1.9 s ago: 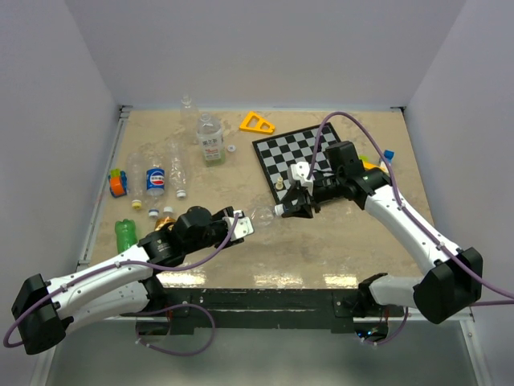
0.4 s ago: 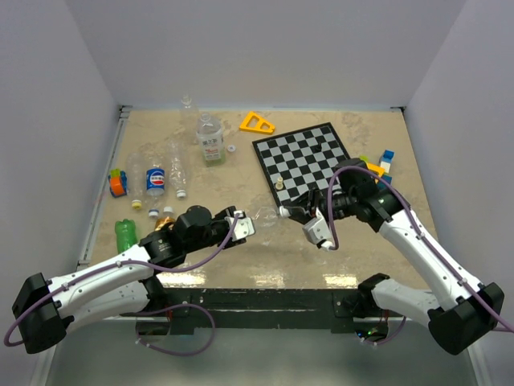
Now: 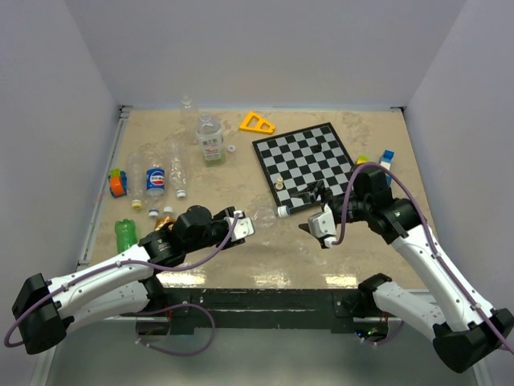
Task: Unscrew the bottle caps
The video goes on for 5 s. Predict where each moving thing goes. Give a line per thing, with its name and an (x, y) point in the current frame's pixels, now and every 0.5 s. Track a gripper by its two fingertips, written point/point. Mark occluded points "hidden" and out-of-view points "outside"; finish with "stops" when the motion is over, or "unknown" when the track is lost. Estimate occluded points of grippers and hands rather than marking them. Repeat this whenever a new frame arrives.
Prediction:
clear plastic bottle: (257, 218) (256, 217) (255, 215) (254, 213) (254, 212) (254, 213) (255, 213) (258, 209) (262, 206) (263, 205) (255, 204)
white bottle cap: (283, 211) (281, 210) (279, 207) (277, 203) (277, 203) (277, 203) (280, 204) (284, 200) (287, 198) (287, 197) (277, 195)
robot's left gripper: (240, 218)/(245, 232) (240, 218)/(245, 232) (236, 214)/(242, 228) (234, 212)/(240, 226) (234, 212)/(240, 226) (235, 212)/(241, 226) (238, 212)/(244, 226) (242, 209)/(248, 223) (247, 207)/(252, 222) (246, 208)/(251, 222) (235, 206)/(241, 220)
robot's right gripper: (299, 224)/(292, 195) (308, 219)/(309, 185) (301, 216)/(301, 184) (297, 212)/(298, 181) (282, 216)/(281, 193) (279, 208)/(278, 201) (284, 208)/(281, 199) (288, 202)/(284, 193) (292, 199)/(289, 190) (294, 205)/(289, 187) (303, 197)/(306, 164)

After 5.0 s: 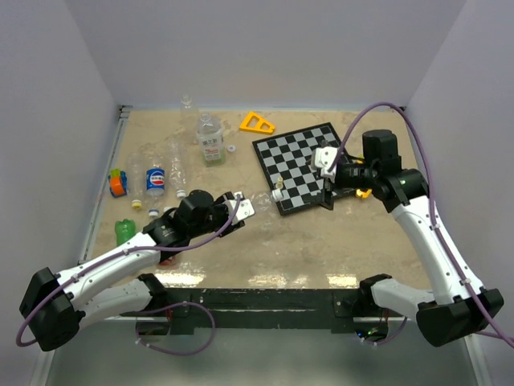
robot's right gripper: (303, 197)/(306, 164) (283, 197)/(288, 175) (277, 196)/(278, 190) (281, 199)/(279, 190) (289, 194)/(286, 185) (294, 199)/(291, 175) (306, 196)/(308, 172) (303, 198)/(306, 176) (299, 197)/(302, 173) (282, 212)/(280, 186) (281, 201)/(281, 196)

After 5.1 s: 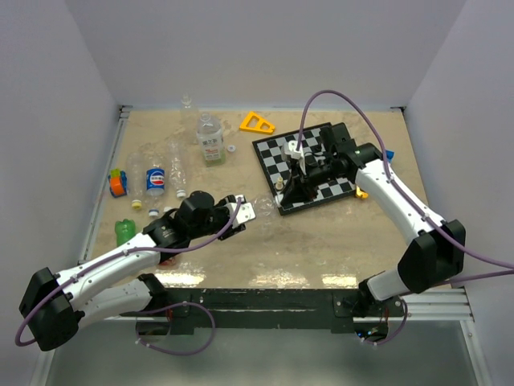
robot's right gripper: (281, 201)/(281, 197) (292, 201)/(289, 193) (292, 204)/(286, 181) (301, 200)/(306, 163) (296, 207)/(300, 175) (298, 200)/(304, 169) (294, 202)/(298, 175) (282, 209)/(283, 190) (283, 204)/(282, 199) (291, 200)/(289, 192) (295, 206)/(291, 184)

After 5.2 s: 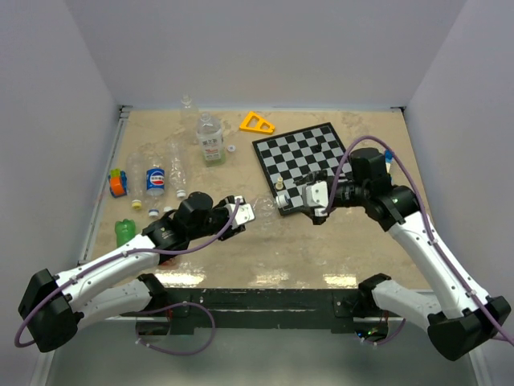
robot's right gripper: (297, 208)/(294, 182) (283, 208)/(287, 186) (281, 207)/(283, 197) (285, 204)/(284, 198) (291, 196)/(288, 189) (291, 202)/(287, 190) (300, 205)/(299, 176) (283, 209)/(285, 193) (283, 208)/(283, 198) (283, 209)/(282, 198) (283, 204)/(283, 201)

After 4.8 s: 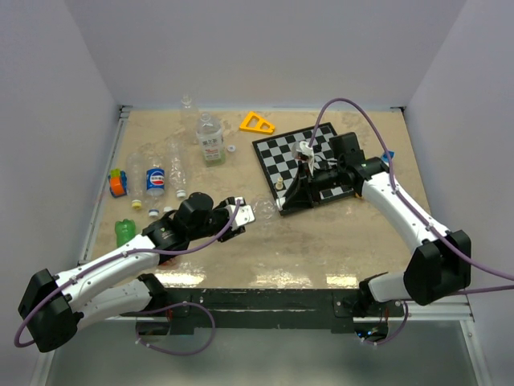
robot's right gripper: (282, 206)/(282, 200) (284, 206)/(283, 199) (289, 199)/(285, 192) (289, 210)/(284, 202) (294, 219)/(288, 193) (283, 205)/(287, 182) (280, 207)/(284, 188) (280, 206)/(283, 192) (282, 205)/(282, 198) (288, 206)/(284, 197) (290, 206)/(285, 199)

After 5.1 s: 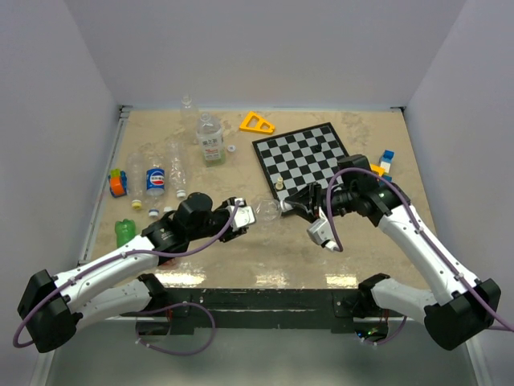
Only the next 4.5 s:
white bottle cap: (285, 206) (285, 208) (282, 202) (282, 202) (282, 202) (282, 202) (282, 203) (282, 204) (282, 199) (290, 195)
robot's right gripper: (290, 208)/(286, 200) (289, 213)/(285, 202) (291, 220)/(287, 200) (287, 206)/(289, 184) (284, 207)/(286, 189) (285, 211)/(284, 203) (285, 216)/(284, 201) (284, 208)/(283, 200) (286, 201)/(286, 192) (292, 200)/(289, 190)

